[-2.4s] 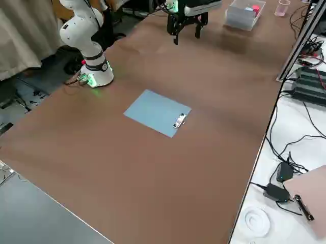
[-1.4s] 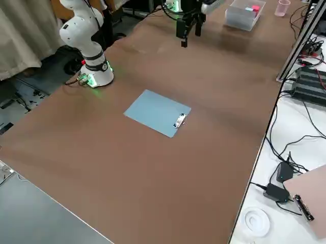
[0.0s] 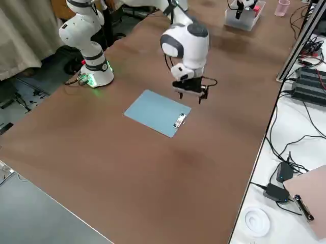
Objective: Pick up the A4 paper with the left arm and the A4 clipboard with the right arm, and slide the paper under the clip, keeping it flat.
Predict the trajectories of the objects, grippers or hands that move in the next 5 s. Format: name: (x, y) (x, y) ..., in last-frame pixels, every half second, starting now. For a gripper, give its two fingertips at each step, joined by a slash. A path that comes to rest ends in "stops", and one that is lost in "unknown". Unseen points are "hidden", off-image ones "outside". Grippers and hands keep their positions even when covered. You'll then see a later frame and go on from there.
blue clipboard: (158, 113) (158, 113) (158, 113) (158, 113) (160, 114) (160, 114) (163, 109) (170, 96) (178, 82) (194, 60) (203, 50)
white paper sheet: (241, 15) (241, 15) (242, 14) (242, 13) (244, 10) (246, 6) (248, 3) stops
robot's left gripper: (238, 18)/(242, 8) (238, 15)/(241, 8) (239, 13)/(240, 11) (242, 8)/(242, 8) outside outside outside outside outside outside outside
robot's right gripper: (182, 97)/(199, 102) (178, 115)/(193, 119) (176, 117)/(190, 122) (175, 118)/(188, 123) (175, 119)/(187, 124) (179, 121)/(185, 123) (180, 121)/(185, 123) (186, 115)/(187, 116) (204, 100)/(204, 100) (219, 74)/(220, 74) (227, 55)/(227, 55)

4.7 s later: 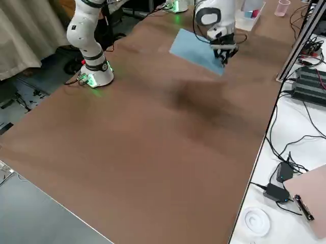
blue clipboard: (201, 51) (205, 49) (205, 49) (206, 51) (208, 53) stops
white paper sheet: (252, 3) (250, 2) (250, 2) (249, 2) (249, 2) (248, 2) (247, 5) (241, 10) (228, 21) (223, 27) (222, 30)
robot's left gripper: outside outside outside outside outside outside outside outside (233, 5)/(232, 4) (230, 9)/(230, 9) (233, 11)/(233, 11)
robot's right gripper: (225, 64)/(226, 64) (227, 56)/(227, 56) (227, 56)/(228, 56) (226, 57)/(228, 57) (223, 57)/(234, 55) (226, 57)/(238, 56) (230, 55)/(244, 51) (218, 56)/(233, 51) (199, 54)/(210, 45) (180, 49)/(190, 38) (180, 50)/(190, 39)

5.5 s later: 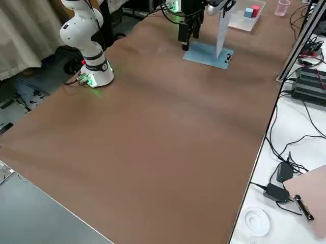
white paper sheet: (222, 34) (222, 35) (221, 37) (221, 39) (216, 42) (212, 44) (211, 48) (211, 50) (211, 51) stops
robot's left gripper: (225, 17)/(225, 17) (225, 17)/(225, 17) (230, 15)/(230, 15) (218, 24)/(218, 24) (205, 31)/(205, 31) (203, 31)/(203, 31) (202, 36)/(202, 36) (204, 39)/(204, 39) (208, 38)/(208, 38) (209, 40)/(209, 40) (212, 39)/(207, 39)

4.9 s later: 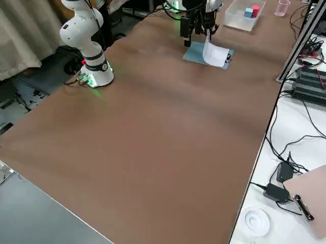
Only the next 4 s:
white paper sheet: (213, 52) (210, 53) (208, 53) stops
robot's left gripper: (211, 40)/(208, 40) (217, 35)/(204, 35) (226, 15)/(213, 16) outside outside outside outside outside outside

